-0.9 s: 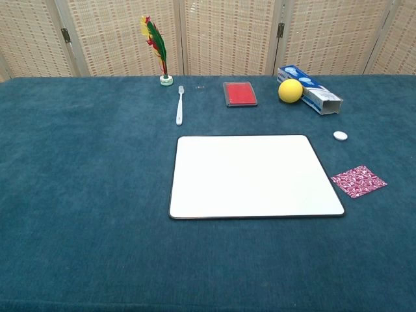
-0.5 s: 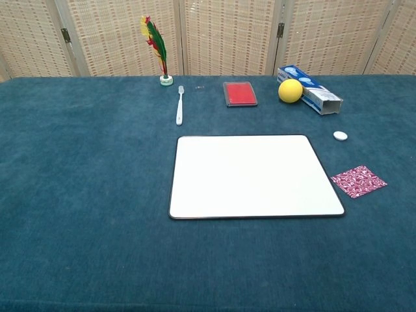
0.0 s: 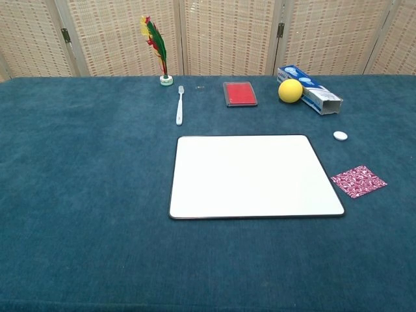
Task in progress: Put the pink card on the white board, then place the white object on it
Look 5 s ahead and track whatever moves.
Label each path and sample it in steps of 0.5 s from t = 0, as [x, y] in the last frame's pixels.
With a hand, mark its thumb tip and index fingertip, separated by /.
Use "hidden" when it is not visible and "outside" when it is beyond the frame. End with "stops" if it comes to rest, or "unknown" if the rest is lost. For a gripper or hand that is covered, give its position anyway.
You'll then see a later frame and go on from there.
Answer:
pink patterned card: [359, 181] [359, 181] [359, 181] [359, 181] [359, 181] [359, 181] [359, 181] [358, 183] [343, 158] [287, 168] [286, 173]
five-fingered robot hand: outside outside [415, 186]/[388, 150] [411, 194]/[376, 159] [397, 195]/[363, 161] [384, 196]/[351, 164] [372, 193]/[343, 166] [371, 192]/[348, 170] [357, 166]/[340, 146] [300, 175]/[286, 157] [310, 172]/[278, 135]

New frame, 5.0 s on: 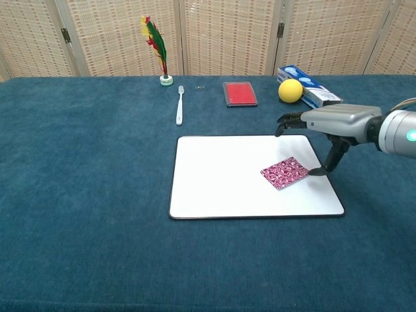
small white disc: hidden [340, 136] [340, 136] [340, 136] [340, 136] [340, 136] [340, 136] [338, 131] [320, 136] [304, 157] [296, 171]
five-fingered robot hand: [310, 172]/[278, 135] [354, 144]/[329, 110] [372, 144]/[355, 118] [350, 142]/[339, 124] [357, 140]/[347, 123] [350, 141]/[342, 125] [345, 142]/[339, 129] [339, 137]/[336, 125] [322, 142]/[317, 130] [308, 164]/[296, 146] [304, 175]/[280, 148]

